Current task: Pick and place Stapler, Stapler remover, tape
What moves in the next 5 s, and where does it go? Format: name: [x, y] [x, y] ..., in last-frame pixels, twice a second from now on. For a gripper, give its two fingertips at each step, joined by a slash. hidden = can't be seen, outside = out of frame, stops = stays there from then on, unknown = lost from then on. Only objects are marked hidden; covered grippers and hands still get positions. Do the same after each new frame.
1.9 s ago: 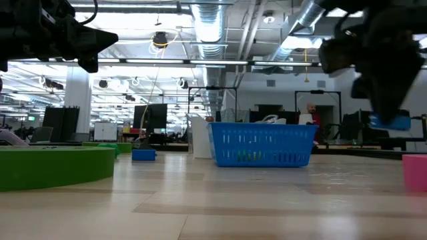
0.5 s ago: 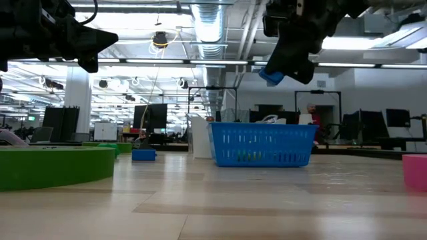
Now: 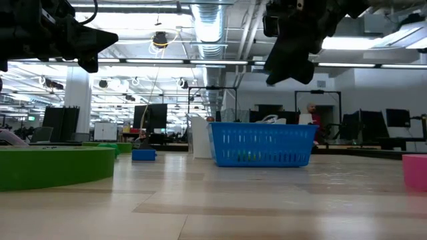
pink tape roll: [418, 173] [418, 173] [418, 173] [418, 173] [418, 173] [418, 173] [418, 173] [418, 173] [418, 173] [416, 173] [401, 143]
robot's right gripper: [268, 69]/[269, 82] [285, 67]/[283, 84] [360, 62]/[339, 84] outside/[390, 78] outside/[412, 85] outside/[403, 96] outside/[403, 118] outside/[398, 155] outside/[402, 161] outside/[416, 162] outside/[422, 154]

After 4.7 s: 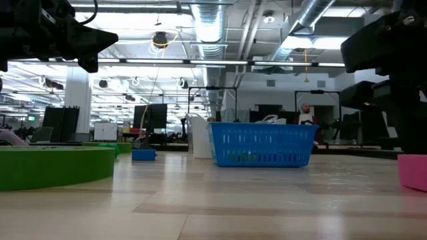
pink tape roll: [415, 173] [392, 124] [370, 75] [335, 34] [272, 38] [249, 58] [246, 76] [245, 100] [243, 124] [243, 125] hidden
robot's right gripper: outside/[420, 162] outside/[418, 138] [385, 86]/[372, 90] [307, 54]/[302, 59] [260, 48]/[260, 51] [252, 63]/[254, 65] [252, 69]/[255, 70] [250, 104]/[253, 104] [251, 124]/[253, 124] [253, 125]/[255, 125] [254, 126]/[258, 125]

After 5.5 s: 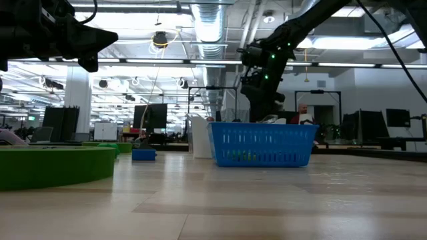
robot's right gripper: [251, 120]/[258, 120] [243, 98]/[249, 99] [225, 82]/[230, 84] [218, 75]/[222, 78] [208, 75]/[213, 80] [209, 70]/[211, 73] [241, 57]/[241, 60] [272, 75]/[272, 75] [291, 84]/[291, 84] [310, 84]/[310, 84] [322, 84]/[322, 84]

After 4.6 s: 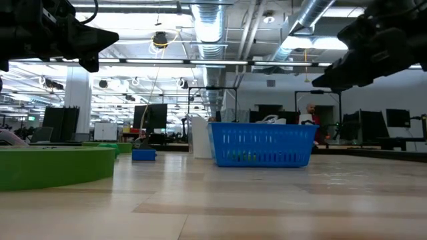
robot's left gripper: [118, 37]/[118, 37] [118, 36]/[118, 36] [118, 35]/[118, 35] [118, 35]/[118, 35] [118, 35]/[118, 35] [118, 34]/[118, 34] [118, 34]/[118, 34] [118, 34]/[118, 34] [118, 34]/[118, 34] [118, 34]/[118, 34] [117, 23]/[117, 23]
robot's right gripper: [312, 84]/[312, 84] [323, 83]/[323, 83] [329, 84]/[329, 84] [332, 83]/[332, 83] [334, 70]/[334, 70] [336, 61]/[336, 61] stops

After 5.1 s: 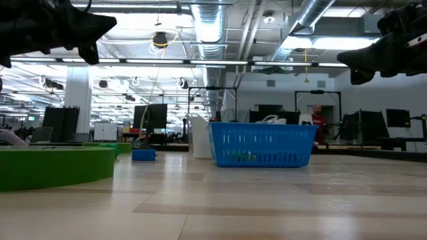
robot's left gripper: [116, 21]/[116, 21] outside outside outside outside outside outside [146, 28]/[146, 28] [148, 60]/[148, 60] [125, 95]/[127, 93] [111, 112]/[114, 111]

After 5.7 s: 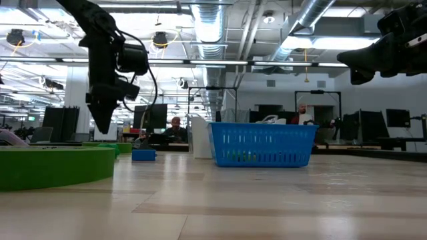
green tape roll: [107, 148] [107, 148] [107, 148] [107, 148] [107, 148] [106, 148] [104, 148] [106, 139] [113, 115] [138, 96] [167, 79]
robot's left gripper: [102, 132]/[105, 133] [101, 140]/[98, 142] [102, 137]/[100, 139] [102, 139]/[99, 141] [100, 148]/[96, 150] [100, 148]/[97, 150] [100, 149]/[99, 149] [102, 142]/[101, 143] [112, 116]/[111, 116] [135, 89]/[134, 89] [171, 67]/[171, 68]

